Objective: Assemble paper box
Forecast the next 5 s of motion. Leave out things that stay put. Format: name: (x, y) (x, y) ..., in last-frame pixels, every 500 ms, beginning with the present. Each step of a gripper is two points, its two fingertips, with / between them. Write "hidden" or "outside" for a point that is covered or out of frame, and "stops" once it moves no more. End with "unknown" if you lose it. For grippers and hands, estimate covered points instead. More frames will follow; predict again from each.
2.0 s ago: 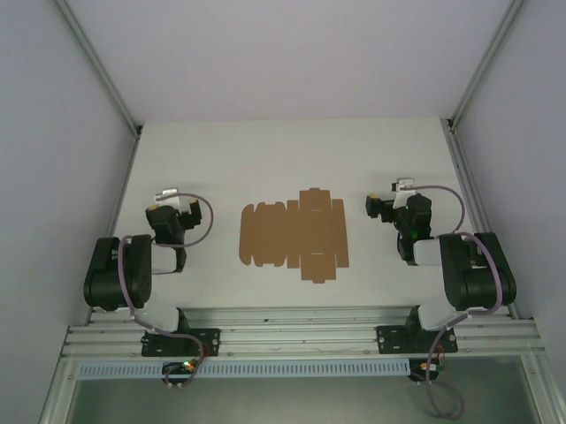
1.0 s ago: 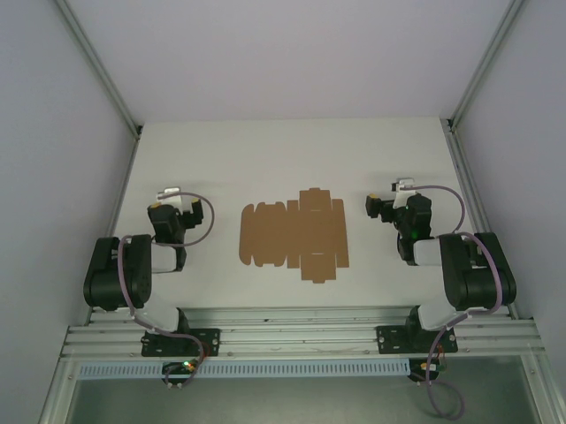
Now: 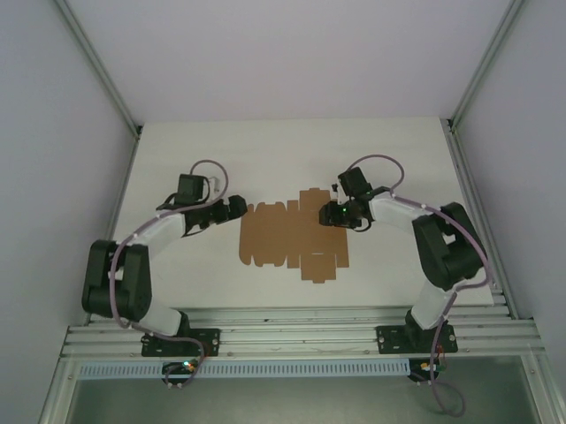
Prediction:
brown cardboard box blank: (295, 235) (296, 225) (296, 221) (297, 215) (299, 203) (302, 188) (305, 174) (304, 170) (304, 175) (305, 189) (299, 210)
robot's left gripper: (220, 214)/(244, 205) (239, 220)/(260, 210) (246, 215)/(263, 205) (265, 200)/(273, 195) (268, 198)/(268, 198) (265, 166)/(266, 166) (265, 164)/(265, 164) (265, 166)/(265, 166) (258, 182)/(269, 180) (233, 220)/(262, 216) (217, 212)/(245, 205)
robot's right gripper: (322, 218)/(334, 219) (323, 208)/(334, 210) (325, 205)/(335, 208) (323, 205)/(332, 207) (336, 205)/(350, 210) (359, 183)/(372, 187) (359, 178)/(362, 178) (354, 175)/(354, 175) (341, 173)/(341, 173) (333, 179)/(333, 179) (318, 182)/(318, 182)

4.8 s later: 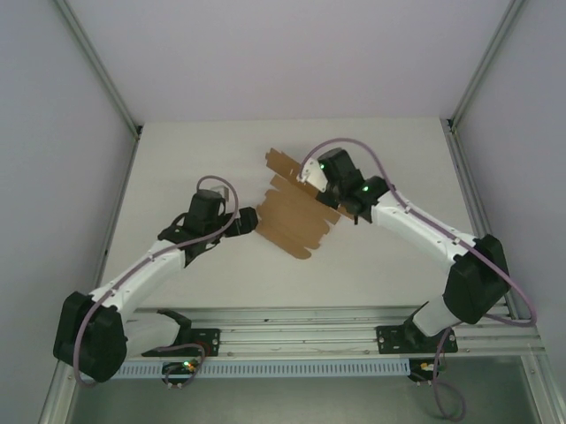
brown cardboard box blank: (302, 205) (295, 218) (291, 227) (290, 229) (290, 227) (286, 216) (280, 202) (279, 195) (277, 197) (275, 198) (281, 203)
robot's left gripper: (224, 219)/(252, 213) (216, 180)/(244, 175) (246, 167)/(262, 182) (264, 183)/(270, 194) (271, 185)/(272, 186) (278, 167)/(279, 168) (288, 158)/(292, 160) (248, 170)/(275, 180) (231, 176)/(251, 180) (247, 172)/(254, 175) (256, 177)/(257, 178)
robot's right gripper: (326, 178)/(326, 178) (311, 184)/(311, 184) (308, 188)/(308, 188) (308, 191)/(308, 191) (309, 191)/(309, 191) (309, 181)/(309, 181) (310, 177)/(310, 177) (316, 176)/(316, 176) (316, 181)/(316, 181) stops

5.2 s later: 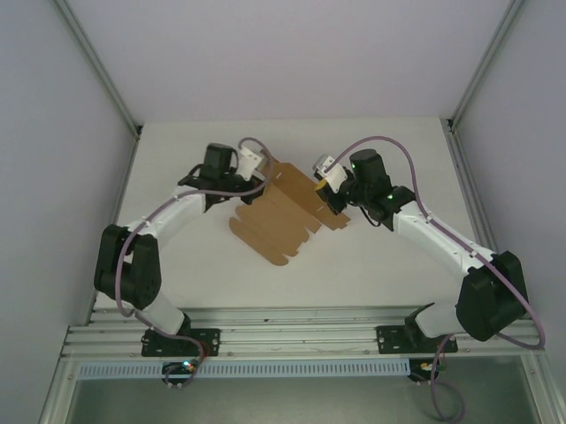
brown cardboard box blank: (286, 207) (290, 211) (294, 216) (297, 223) (301, 226) (300, 224) (300, 224) (305, 227) (306, 229) (303, 231) (299, 234)
robot's left gripper: (267, 184)/(267, 184) (275, 185)/(275, 185) (276, 192)/(288, 201) (234, 197)/(263, 206) (227, 191)/(252, 195) (242, 173)/(261, 181) (259, 183)/(270, 190) (266, 192)/(268, 194) (276, 194)/(276, 194) stops
robot's right gripper: (316, 185)/(316, 185) (317, 189)/(317, 189) (322, 188)/(322, 188) (317, 190)/(317, 190) (313, 190)/(313, 190) (310, 190)/(310, 190) (310, 190)/(310, 190) (314, 191)/(314, 191) (315, 192)/(315, 192) (313, 197)/(313, 197) (313, 199)/(313, 199)

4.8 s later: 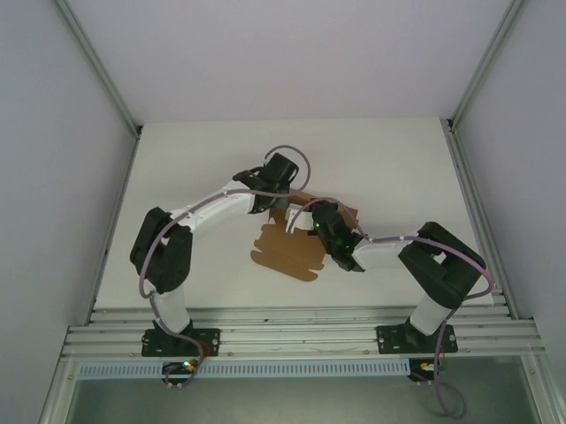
brown cardboard box blank: (300, 232) (299, 236) (294, 236) (299, 238) (304, 240) (308, 242) (308, 245) (308, 249) (309, 245) (308, 232) (304, 238)
robot's left gripper: (275, 193)/(275, 194) (271, 199)/(285, 200) (211, 190)/(239, 183) (250, 201)/(266, 201) (265, 213)/(277, 217) (266, 218)/(276, 224) (270, 214)/(279, 220) (270, 221)/(280, 228) (266, 213)/(277, 221) (268, 203)/(277, 210) (263, 211)/(273, 216)
robot's right gripper: (311, 198)/(311, 198) (313, 201)/(313, 201) (307, 203)/(307, 203) (311, 202)/(311, 202) (311, 208)/(311, 208) (310, 200)/(310, 200) (315, 208)/(315, 208) (315, 215)/(315, 215) (315, 216)/(315, 216) (312, 201)/(312, 201) (308, 207)/(308, 207)

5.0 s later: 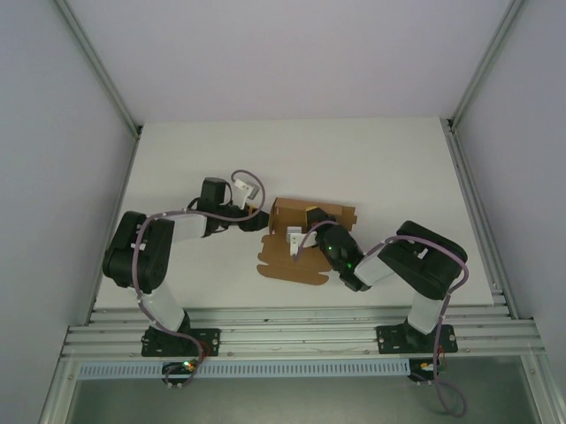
brown cardboard box blank: (304, 238) (303, 239) (302, 240) (302, 241) (306, 239) (305, 235) (306, 232) (306, 230) (307, 226) (307, 221) (310, 217)
robot's left gripper: (263, 211)/(273, 216) (259, 206)/(270, 211) (258, 218)/(269, 223) (257, 214)/(268, 220) (272, 212)/(281, 218) (278, 217)/(284, 221) (278, 212)/(286, 217) (283, 207)/(290, 211) (288, 200)/(289, 200) (292, 196)/(292, 196) (290, 194)/(290, 194)
robot's right gripper: (308, 207)/(308, 207) (307, 207)/(307, 207) (306, 209)/(306, 209) (307, 208)/(307, 208) (309, 208)/(309, 208) (311, 208)/(311, 208) (313, 210)/(313, 210) (312, 208)/(312, 208) (313, 206)/(313, 206) (314, 208)/(317, 202) (327, 200)/(349, 180)

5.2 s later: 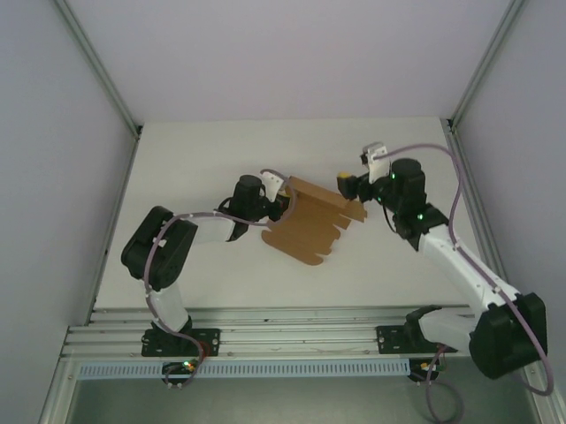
brown cardboard box blank: (310, 219) (310, 238) (301, 239) (299, 236) (306, 229) (306, 225) (301, 222) (300, 216) (301, 214) (301, 212) (309, 203)
robot's left gripper: (291, 196)/(291, 196) (296, 213)/(296, 213) (295, 211)/(298, 214) (295, 209)/(297, 211) (294, 202)/(294, 203) (287, 199)/(288, 199) (279, 203)/(280, 203) (276, 195)/(276, 195) (278, 196)/(278, 196) (280, 197)/(280, 197) (287, 194)/(287, 194)
robot's right gripper: (340, 173)/(364, 161) (315, 195)/(329, 190) (309, 207)/(318, 203) (306, 206)/(313, 203) (307, 199)/(315, 197) (304, 199)/(311, 198) (309, 197)/(320, 196) (334, 168)/(360, 161) (330, 189)/(356, 181) (318, 188)/(343, 180) (320, 182)/(345, 183)

